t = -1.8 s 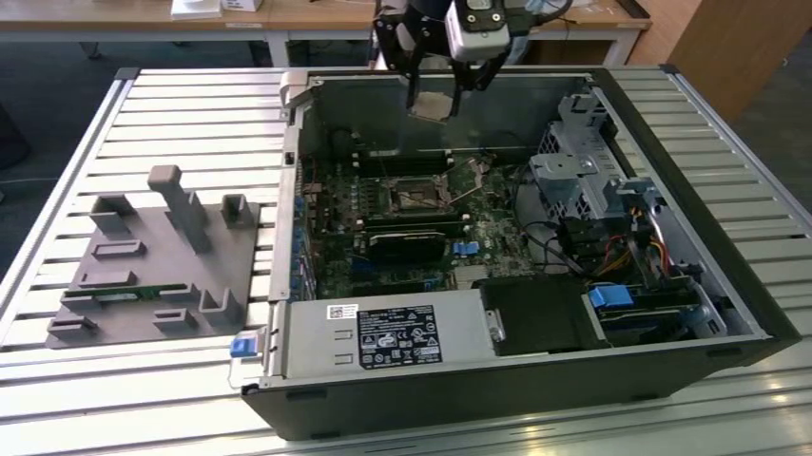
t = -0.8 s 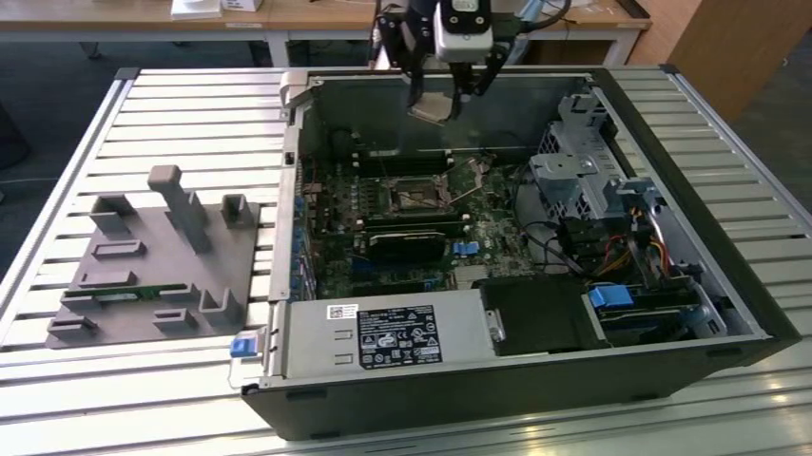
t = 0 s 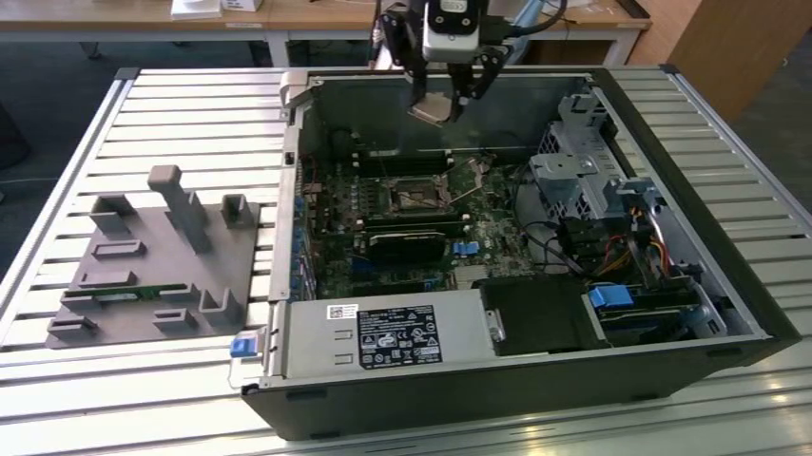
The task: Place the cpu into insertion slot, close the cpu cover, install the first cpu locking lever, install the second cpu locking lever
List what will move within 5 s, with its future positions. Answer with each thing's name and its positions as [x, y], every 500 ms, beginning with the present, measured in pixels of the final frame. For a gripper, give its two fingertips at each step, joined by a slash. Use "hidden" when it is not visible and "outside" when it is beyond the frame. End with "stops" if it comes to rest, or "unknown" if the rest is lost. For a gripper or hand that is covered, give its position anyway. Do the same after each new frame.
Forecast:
gripper: [452, 128]/[421, 113] [452, 129]/[422, 114] [452, 131]/[423, 114] [452, 132]/[424, 114] [451, 133]/[425, 115] [451, 136]/[425, 117] [451, 138]/[425, 119] [450, 139]/[425, 120] [450, 141]/[427, 121] [449, 143]/[428, 122] [448, 148]/[429, 126]

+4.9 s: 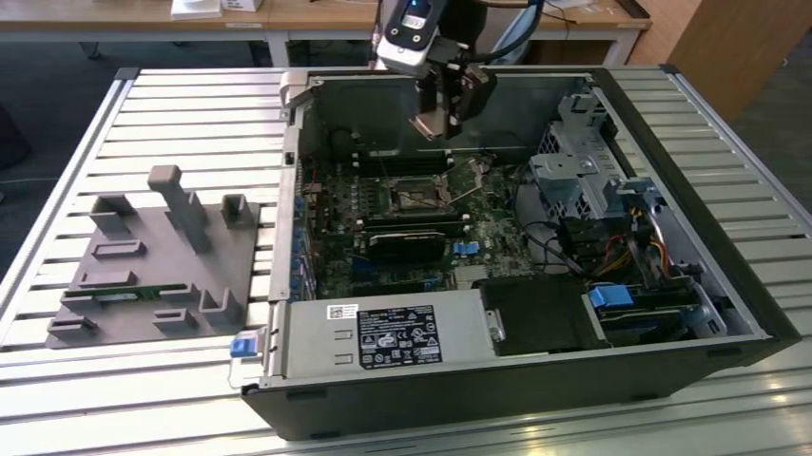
silver CPU chip: [433, 123] [433, 126] [433, 130] [433, 133] [433, 136] [433, 138] [433, 141] [433, 144] [432, 150] [430, 154] [429, 157]
gripper: [449, 146]/[428, 125] [447, 151]/[430, 129] [446, 155]/[432, 132] [445, 158]/[433, 135] [443, 161]/[435, 137] [442, 164]/[437, 140] [441, 166]/[437, 142] [440, 169]/[437, 145] [439, 174]/[436, 150] [439, 179]/[433, 155] [437, 183]/[432, 159]

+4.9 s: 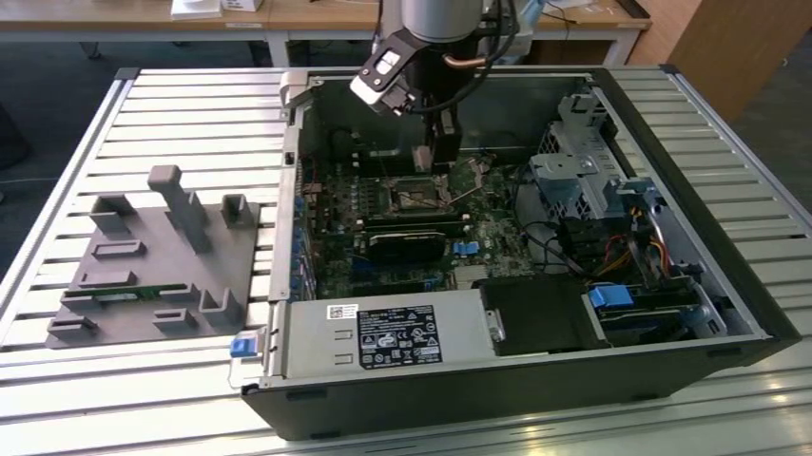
silver CPU chip: [429, 157] [429, 159] [429, 161] [429, 163] [429, 164] [429, 165] [429, 167] [429, 168] [429, 172] stops
gripper: [438, 182]/[432, 158] [437, 185]/[432, 162] [437, 187]/[432, 163] [436, 188]/[431, 164] [436, 189]/[431, 165] [436, 190]/[431, 167] [436, 191]/[431, 168] [436, 193]/[431, 169] stops

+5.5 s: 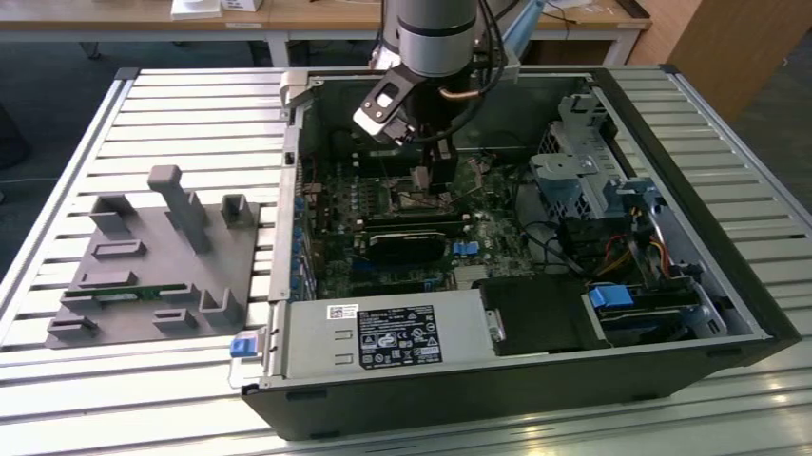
silver CPU chip: [428, 177] [426, 178] [424, 180] [422, 182] [422, 183] [422, 184] [421, 186] [420, 188] [418, 190] stops
gripper: [435, 200]/[429, 177] [434, 201]/[428, 178] [431, 201]/[426, 179] [430, 202]/[424, 180] [428, 205]/[423, 182] [428, 205]/[423, 183] [426, 206]/[421, 184] [425, 208]/[420, 186] [424, 209]/[419, 187] stops

